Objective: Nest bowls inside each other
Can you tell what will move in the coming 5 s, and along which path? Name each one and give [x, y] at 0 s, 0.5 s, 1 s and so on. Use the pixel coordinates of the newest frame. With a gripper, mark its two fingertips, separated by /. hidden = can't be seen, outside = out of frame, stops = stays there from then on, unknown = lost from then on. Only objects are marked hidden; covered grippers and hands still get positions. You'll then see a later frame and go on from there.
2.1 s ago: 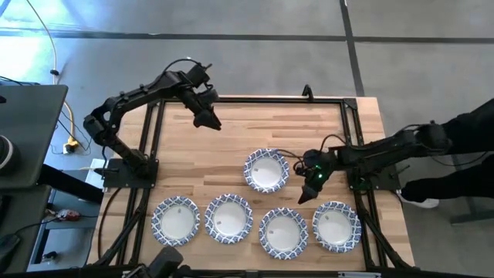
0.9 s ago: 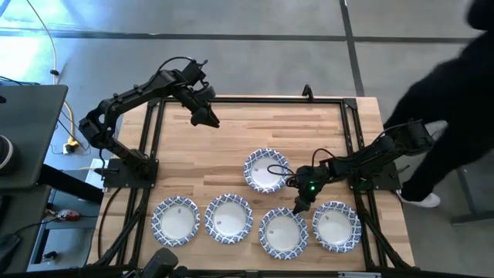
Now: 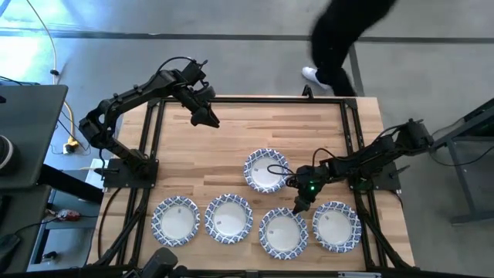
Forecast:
blue-patterned paper bowl: [283, 233] [283, 233] [283, 234] [280, 236] [278, 231] [271, 194] [271, 167] [272, 163] [269, 167] stops
robot's right gripper: [293, 214]/[295, 211] [293, 217]/[294, 215] [292, 217]/[293, 216] [290, 218]/[290, 218] [288, 215]/[288, 215] [286, 180]/[286, 180] [289, 158]/[289, 158] [287, 160]/[287, 160] [281, 161]/[283, 161] [284, 159]/[289, 159] [294, 153]/[298, 153]

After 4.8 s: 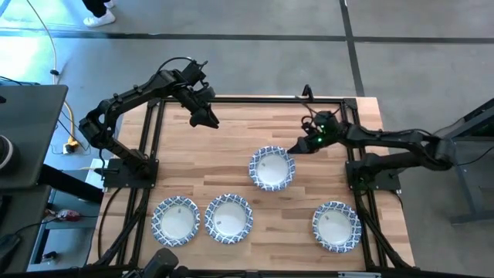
blue-patterned paper bowl: [337, 226] [337, 226] [337, 226] [337, 226] [337, 226] [337, 226] [336, 227] [336, 227] [334, 228] [332, 229] [327, 229]
robot's left gripper: [218, 123]/[218, 128] [219, 123]/[218, 127] [219, 124]/[219, 128] [227, 130]/[227, 134] stops
robot's right gripper: [287, 153]/[291, 153] [304, 164]/[310, 164] [324, 186]/[327, 184] [327, 191]/[330, 188] [330, 198]/[334, 193] [336, 204]/[341, 198] [335, 207]/[339, 200] [337, 209]/[341, 203] [338, 208]/[340, 205] [339, 208]/[339, 207] [336, 209]/[336, 209]

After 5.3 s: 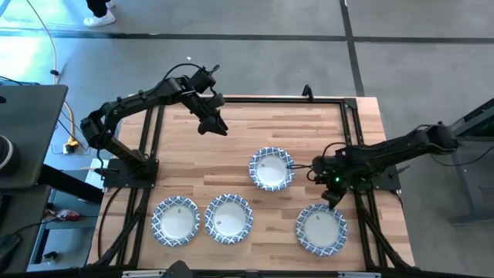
blue-patterned paper bowl: [321, 229] [307, 219] [292, 205] [281, 181] [278, 164] [276, 161] [273, 161] [270, 162] [270, 163] stops
robot's right gripper: [332, 210]/[332, 210] [322, 202]/[322, 202] [311, 192]/[311, 192] [301, 174]/[301, 174] [298, 161]/[298, 161] [296, 161]/[296, 161] [292, 160]/[292, 160] [290, 160]/[291, 161] [289, 159]/[292, 160] [287, 163]/[290, 164] [291, 160]/[294, 158]

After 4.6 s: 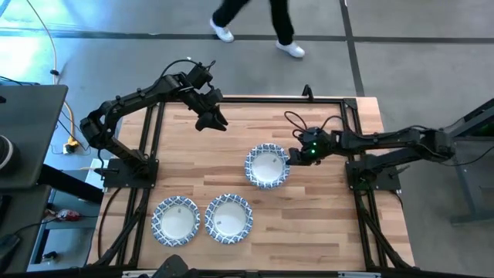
robot's left gripper: [227, 125]/[226, 130] [227, 125]/[226, 130] [223, 138]/[222, 143] [221, 150]/[220, 155] [218, 162]/[217, 169] [217, 180]/[216, 187] [222, 185]/[221, 191] [226, 188]/[225, 194] [224, 195]/[224, 200] stops
robot's right gripper: [286, 164]/[290, 164] [291, 157]/[294, 154] [287, 163]/[288, 158] [276, 167]/[276, 162] [275, 168]/[274, 163] [274, 166]/[273, 161] [280, 158]/[279, 152] [296, 134]/[297, 127] [308, 123]/[310, 116] stops

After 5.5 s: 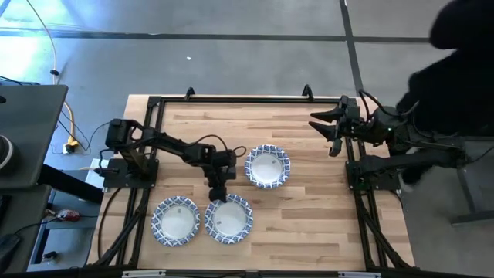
blue-patterned paper bowl: [228, 219] [228, 220] [229, 219] [234, 209] [249, 178] [262, 155] [265, 159] [267, 164] stops
robot's left gripper: [226, 197]/[226, 203] [226, 200]/[226, 201] [226, 201]/[226, 201] [231, 192]/[231, 192] [243, 157]/[243, 157] [253, 142]/[253, 142] [259, 152]/[259, 152] [257, 147]/[260, 150] [235, 146]/[238, 153] [216, 160]/[214, 168] [193, 180]/[191, 186]
robot's right gripper: [310, 122]/[311, 115] [310, 122]/[312, 115] [310, 123]/[311, 116] [309, 124]/[311, 117] [310, 124]/[312, 117] [324, 116]/[326, 109] [323, 119]/[324, 112] [322, 120]/[323, 113] [321, 121]/[323, 114] [320, 130]/[320, 123] [319, 136]/[319, 129]

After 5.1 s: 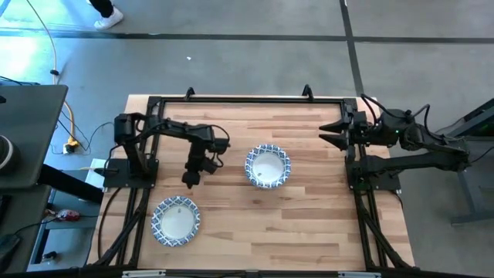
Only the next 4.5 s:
blue-patterned paper bowl: [175, 221] [175, 221] [175, 221] [175, 221] [175, 221] [176, 222] [185, 216] [198, 205] [211, 195] [233, 178]
robot's left gripper: [191, 183]/[189, 189] [186, 191]/[184, 196] [186, 196]/[185, 201] [188, 197]/[186, 202] [187, 198]/[185, 204] [187, 200]/[186, 202] [186, 201]/[186, 201] [189, 198]/[189, 198] [209, 177]/[209, 177] [224, 160]/[224, 160]

